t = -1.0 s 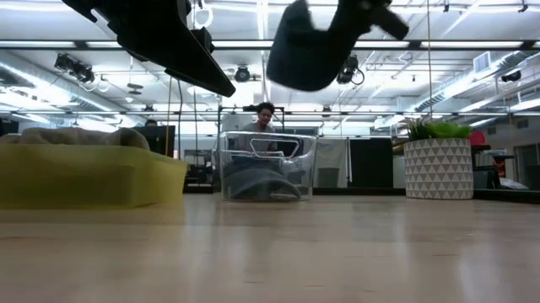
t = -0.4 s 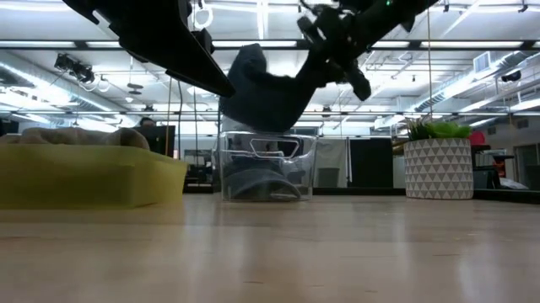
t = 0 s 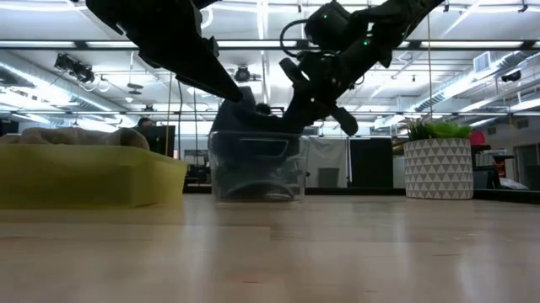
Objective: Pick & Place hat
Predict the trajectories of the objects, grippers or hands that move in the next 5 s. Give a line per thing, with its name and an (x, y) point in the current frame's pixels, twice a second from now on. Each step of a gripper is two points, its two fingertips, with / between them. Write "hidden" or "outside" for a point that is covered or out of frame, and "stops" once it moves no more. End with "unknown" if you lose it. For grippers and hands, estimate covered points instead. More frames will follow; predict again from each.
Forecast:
dark blue cap: (253, 132) (250, 120) (251, 125) (250, 138) (249, 152) (249, 160) stops
clear plastic bin: (258, 167) (247, 167) stops
robot's left gripper: (239, 96)/(233, 89) (239, 98)/(233, 91) (240, 98)/(235, 91) (235, 46)/(238, 40) outside (139, 31)/(139, 31) (121, 56)/(121, 56) (122, 52)/(122, 52) (120, 57)/(120, 57) stops
robot's right gripper: (284, 129)/(283, 128) (287, 140)/(285, 138) (291, 135)/(285, 129) (287, 90)/(284, 86) outside outside (426, 46)/(425, 47) (437, 71)/(436, 71) (437, 75)/(437, 75) (434, 65)/(434, 65) (434, 65)/(434, 66)

